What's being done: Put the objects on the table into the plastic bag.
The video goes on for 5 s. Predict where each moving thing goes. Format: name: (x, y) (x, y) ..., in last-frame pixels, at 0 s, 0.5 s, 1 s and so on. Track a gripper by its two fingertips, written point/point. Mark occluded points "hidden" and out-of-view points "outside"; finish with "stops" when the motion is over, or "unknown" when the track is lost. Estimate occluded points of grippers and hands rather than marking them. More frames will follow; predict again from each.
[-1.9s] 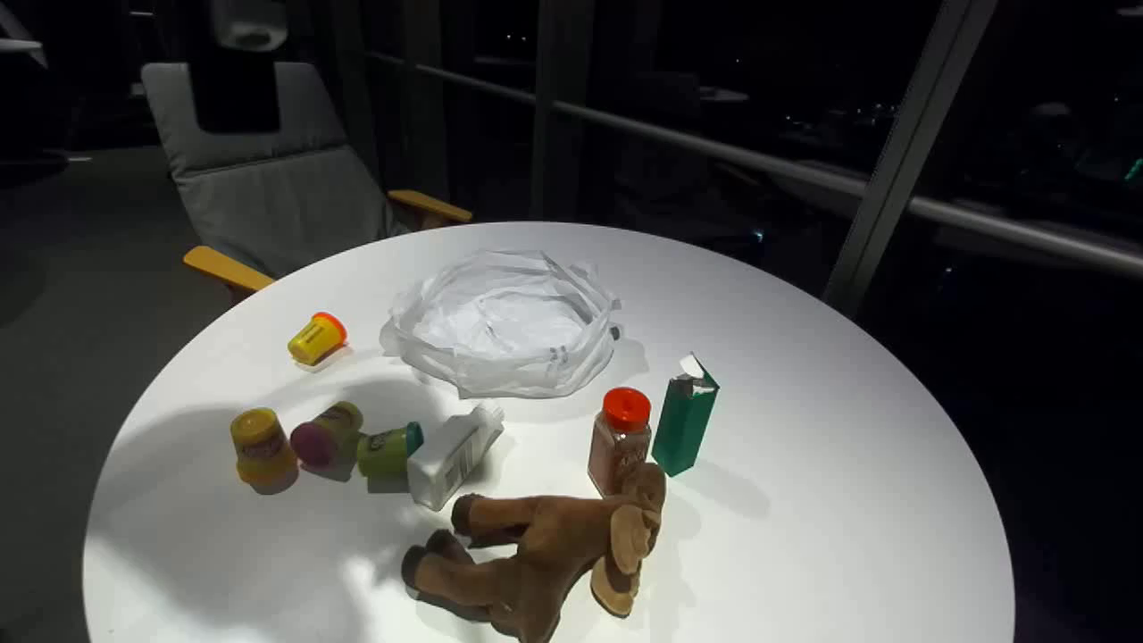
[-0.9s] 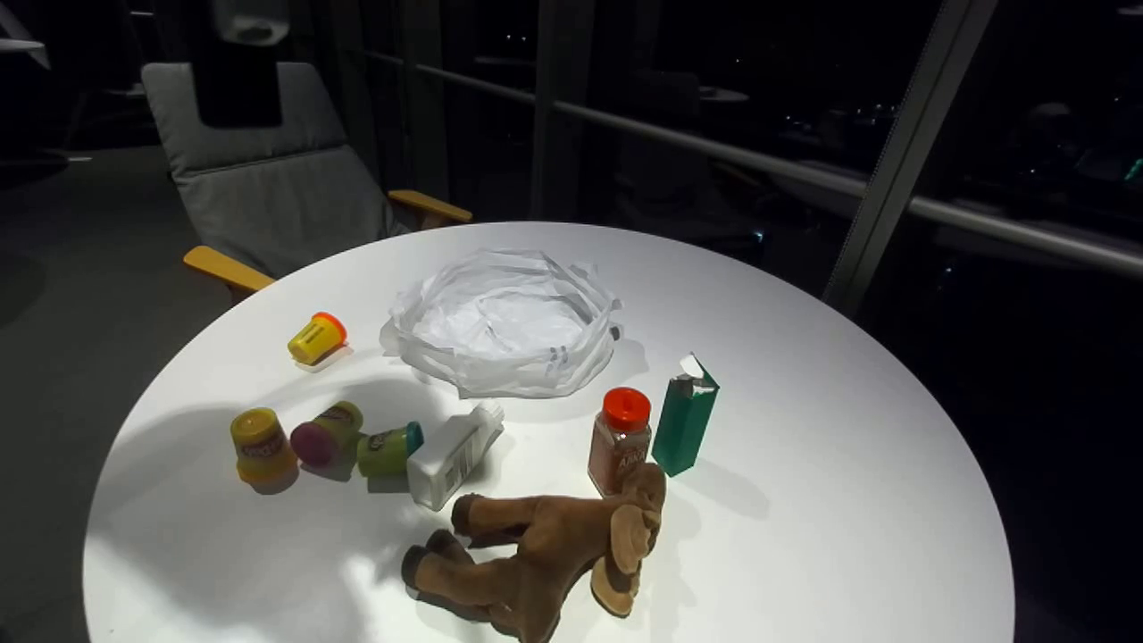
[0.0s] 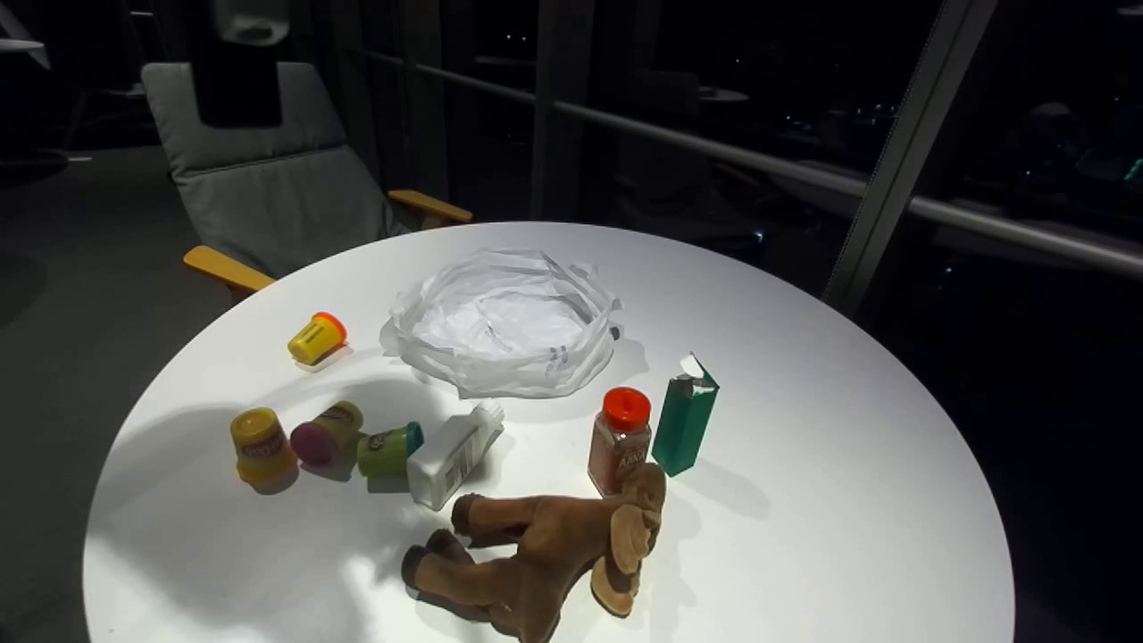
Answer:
gripper: (249, 120)/(107, 88) (249, 120)/(107, 89) (450, 146)/(312, 105) (704, 207)/(568, 158) (692, 203)/(563, 156) (778, 264)/(648, 214) (809, 380)/(692, 322) (794, 383)/(698, 338) (779, 388)/(696, 342) (767, 410)/(693, 358) (749, 435)/(684, 378)

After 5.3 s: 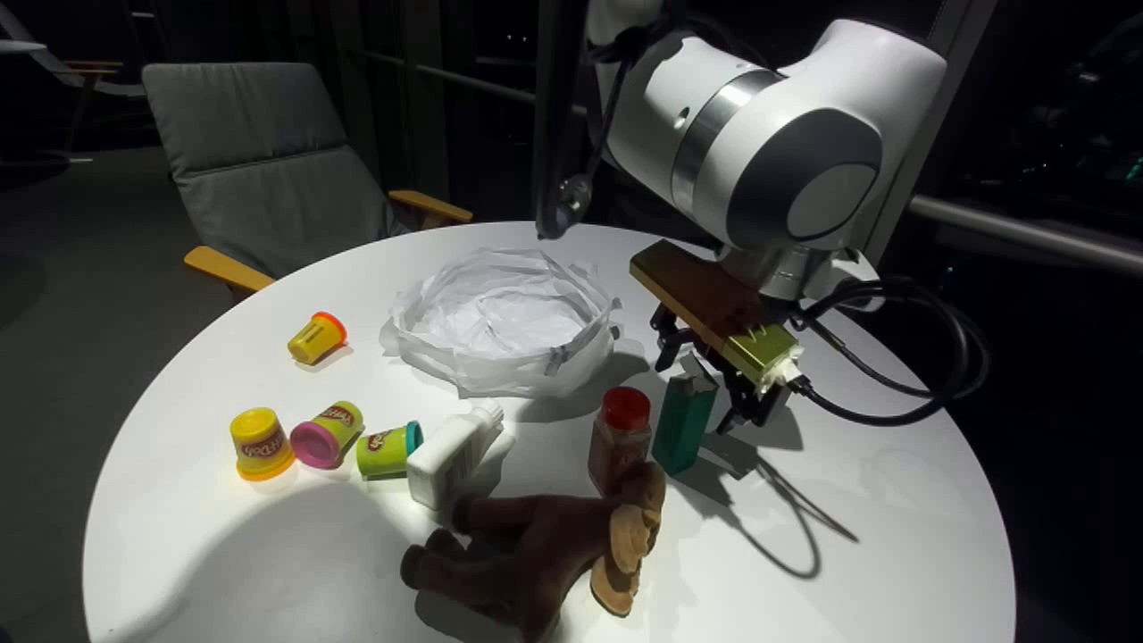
green carton box: (684, 418) (683, 418) (675, 418) (676, 417) (671, 412) (617, 339) (555, 255) (593, 255) (566, 284) (537, 307) (520, 321)
gripper: (723, 433)/(664, 377) (721, 435)/(668, 380) (694, 439)/(649, 386) (699, 433)/(662, 390) (694, 436)/(678, 415) (634, 359)/(621, 345) (579, 262)/(564, 258) (621, 261)/(600, 255) (587, 294)/(564, 283) (549, 351)/(520, 334) (537, 329)/(482, 304)

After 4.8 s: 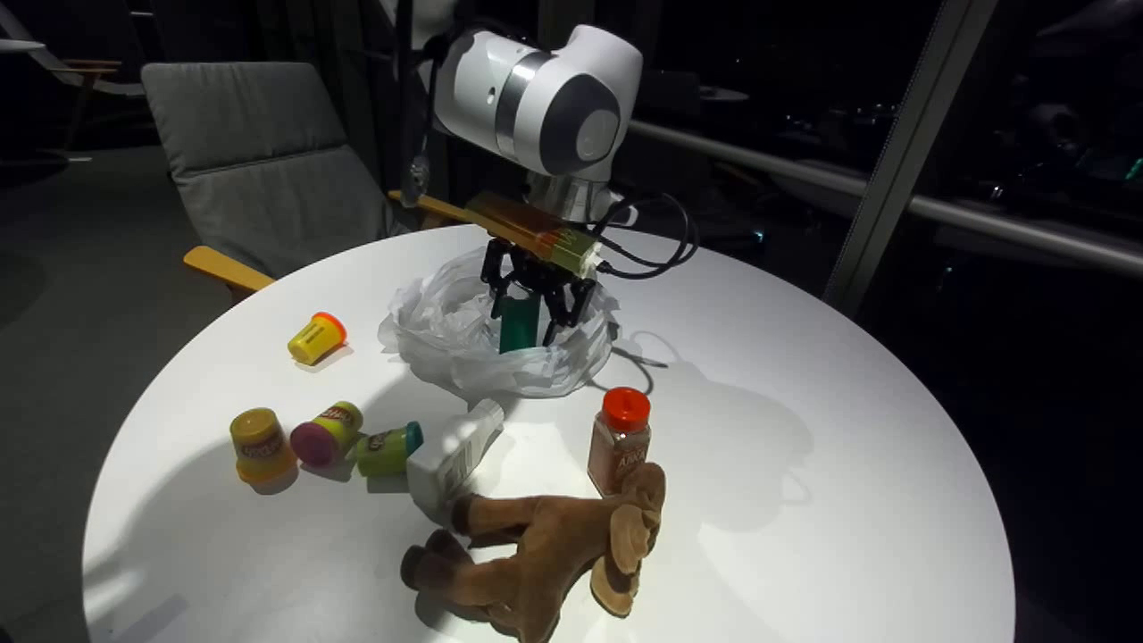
gripper: (547, 345)/(500, 321) (523, 294)/(469, 275) (526, 207)/(475, 199) (521, 172)/(469, 165) (519, 176)/(467, 169) (546, 184)/(491, 180) (580, 249)/(532, 228) (615, 337)/(581, 298) (618, 398)/(579, 352) (630, 418)/(585, 371) (655, 438)/(607, 388)

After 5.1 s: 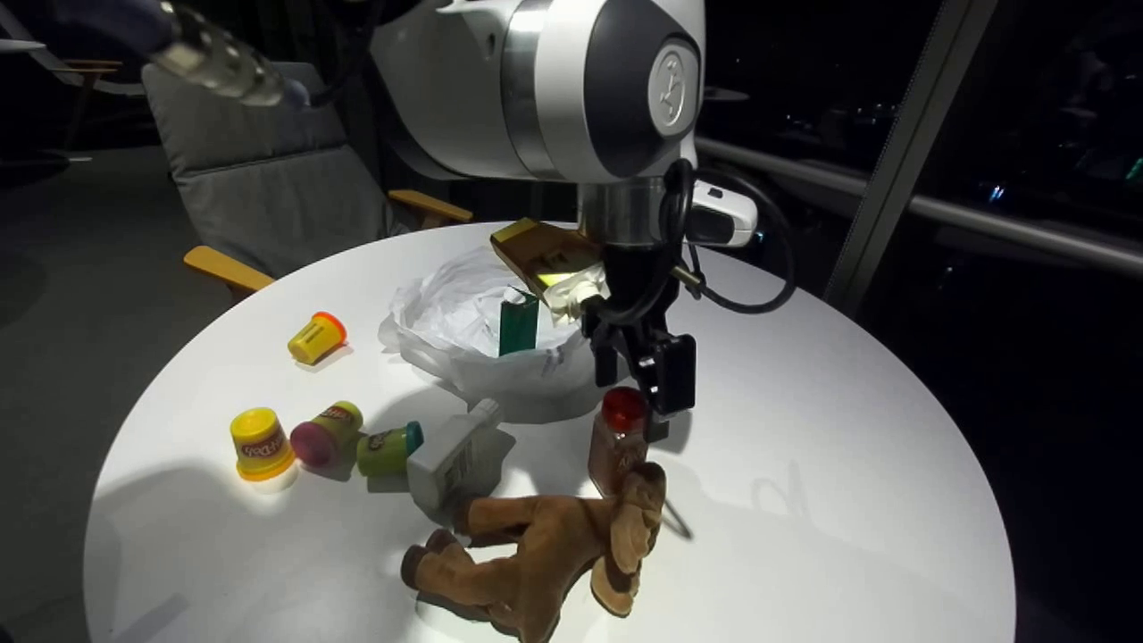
spice jar with red lid: (620, 443) (618, 436) (632, 370) (601, 187) (543, 205) (544, 258) (546, 291) stops
gripper: (656, 439)/(608, 390) (642, 430)/(618, 402) (671, 358)/(645, 335) (621, 147)/(593, 142) (559, 180)/(536, 174) (560, 255)/(540, 245) (567, 268)/(540, 252) (597, 218)/(561, 197) (642, 190)/(603, 170) (610, 243)/(562, 226) (557, 305)/(503, 277)

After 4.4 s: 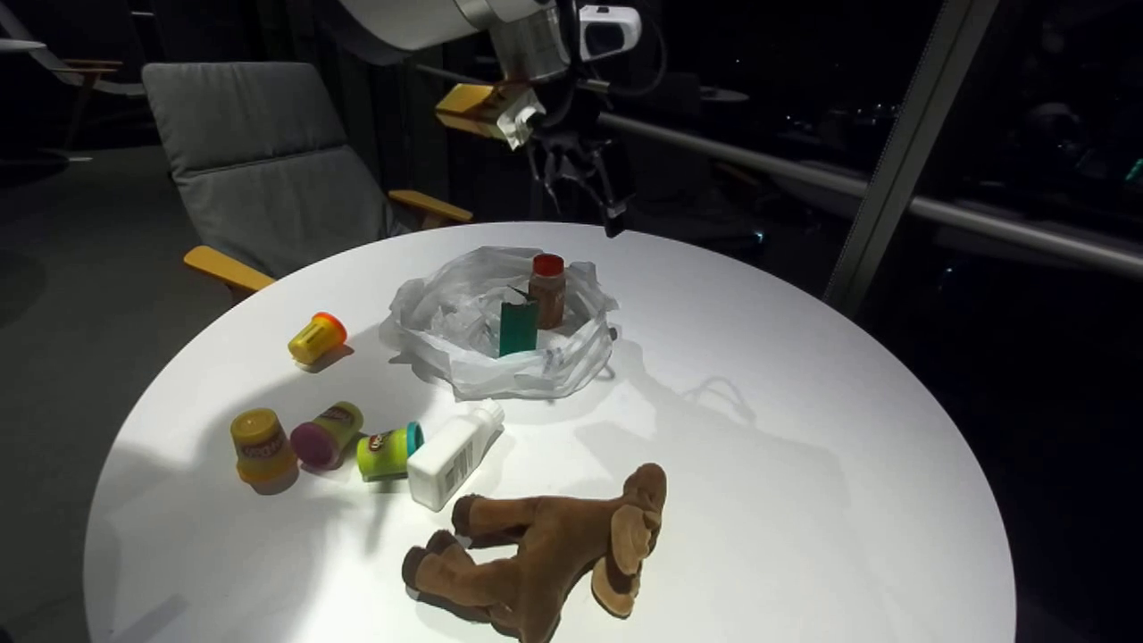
white plastic bottle: (454, 455) (454, 455) (454, 455) (454, 455) (454, 455) (454, 455) (454, 455) (452, 451) (443, 426) (434, 401) (406, 338)
gripper: (616, 233)/(570, 216) (579, 290)/(527, 266) (492, 370)/(428, 330) (521, 386)/(453, 351) (508, 387)/(444, 358) (500, 412)/(437, 383) (498, 432)/(430, 404) (504, 449)/(443, 423) (484, 448)/(459, 435) (478, 405)/(455, 391) (441, 326)/(417, 316)

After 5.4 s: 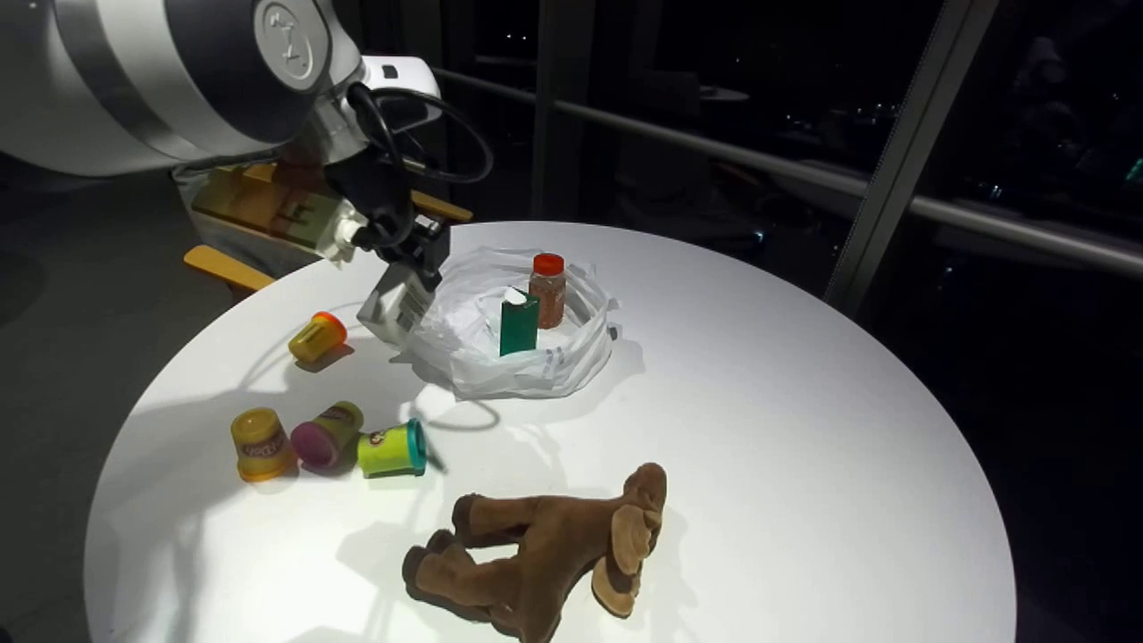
white plastic bottle: (400, 298) (417, 256) (473, 286) (472, 301) (471, 303) (471, 304) (471, 304) (471, 304) hidden hidden hidden
gripper: (432, 285)/(408, 278) (438, 242)/(415, 234) (503, 266)/(484, 259) (509, 283)/(479, 270) (526, 269)/(478, 246) (540, 220)/(489, 192) (499, 306)/(455, 262) (400, 409)/(387, 339) (389, 448)/(402, 369) (386, 513)/(398, 435) (361, 478)/(366, 432)

